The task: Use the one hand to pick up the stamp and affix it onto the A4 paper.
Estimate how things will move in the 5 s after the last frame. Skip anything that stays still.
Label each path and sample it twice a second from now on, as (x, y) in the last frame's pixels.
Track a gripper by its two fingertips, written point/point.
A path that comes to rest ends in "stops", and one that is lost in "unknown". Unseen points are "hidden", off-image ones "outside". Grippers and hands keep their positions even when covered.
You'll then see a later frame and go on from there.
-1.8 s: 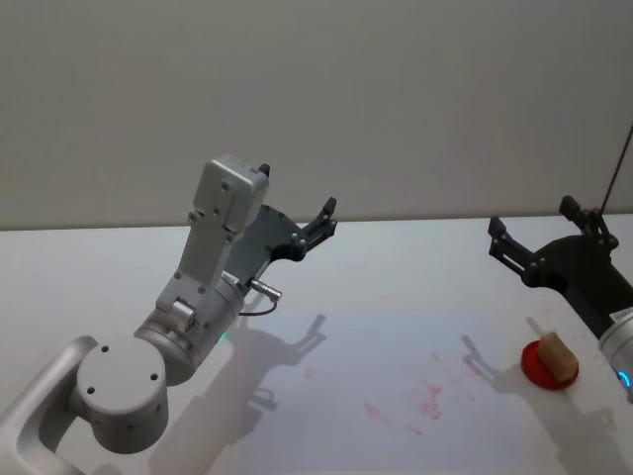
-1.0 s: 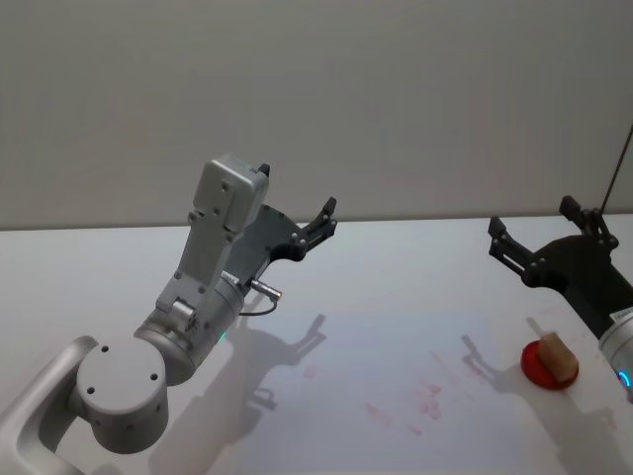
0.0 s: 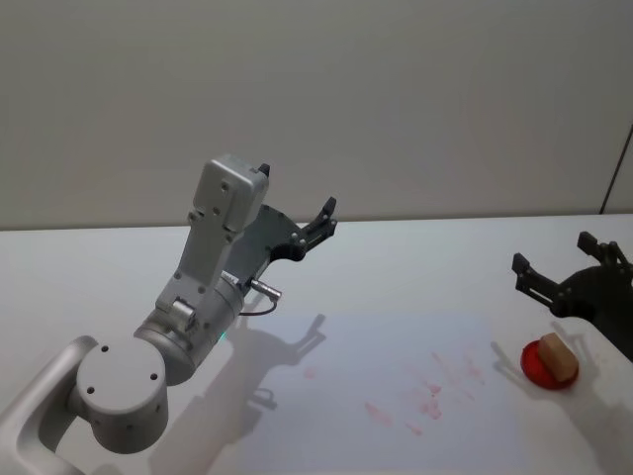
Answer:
robot's right gripper: (516, 264)/(578, 242) (530, 294)/(589, 272) (538, 319)/(597, 297) (544, 336)/(604, 318) (536, 351)/(596, 335) (528, 350)/(587, 336) (522, 351)/(580, 336) (519, 352)/(577, 336) (521, 353)/(572, 339) (534, 350)/(559, 342) (543, 348)/(556, 344)

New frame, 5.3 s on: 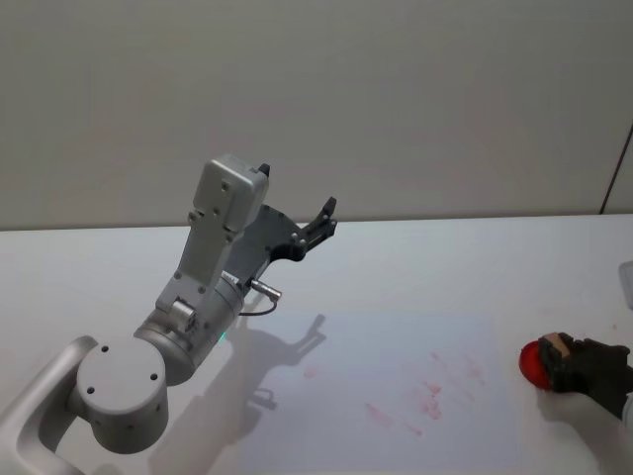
brown rectangular stamp: (559, 355) (559, 350) (560, 353) (557, 354) (550, 345) (541, 331) (504, 328) (459, 338) (423, 349) (391, 359) (381, 365)
robot's right gripper: (544, 347)/(557, 343) (544, 342)/(557, 338) (545, 345)/(558, 341) (541, 347)/(555, 344) (536, 346)/(549, 342) (527, 324)/(540, 320) (491, 320)/(503, 315) (443, 334)/(455, 327) (404, 344)/(417, 338) (377, 355)/(388, 348) (367, 361)/(379, 353)

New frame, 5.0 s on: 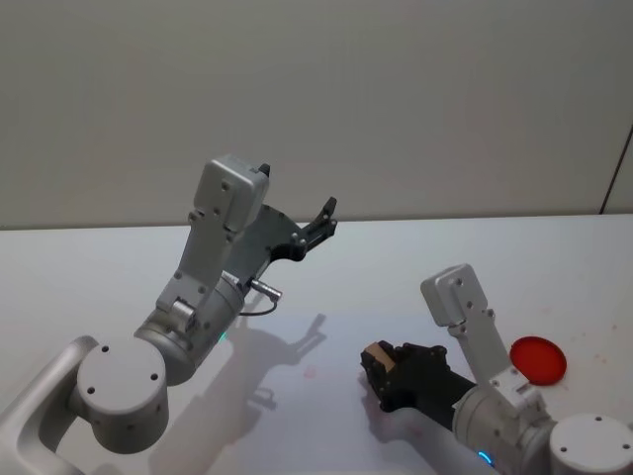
brown rectangular stamp: (381, 365) (375, 369) (373, 372) (374, 374) (372, 369) (364, 343) (375, 321) (423, 317) (474, 321) (517, 327) (540, 335)
robot's right gripper: (367, 361)/(379, 353) (360, 365)/(372, 356) (358, 369)/(369, 360) (359, 371)/(370, 362) (360, 369)/(371, 360) (345, 338)/(357, 330) (356, 312)/(368, 304) (409, 312)/(421, 305) (463, 317)/(475, 310) (503, 321)/(515, 314) (526, 330)/(538, 323)

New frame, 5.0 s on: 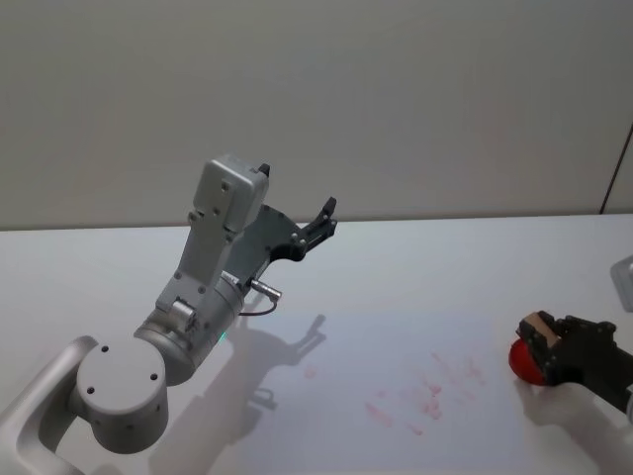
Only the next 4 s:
brown rectangular stamp: (540, 335) (551, 337) (546, 340) (539, 347) (536, 350) stops
robot's right gripper: (526, 330)/(538, 323) (538, 330)/(551, 323) (531, 334)/(543, 328) (525, 342)/(537, 335) (521, 346)/(533, 339) (520, 344)/(532, 338) (513, 343)/(535, 331) (497, 333)/(546, 308) (490, 302)/(546, 276)

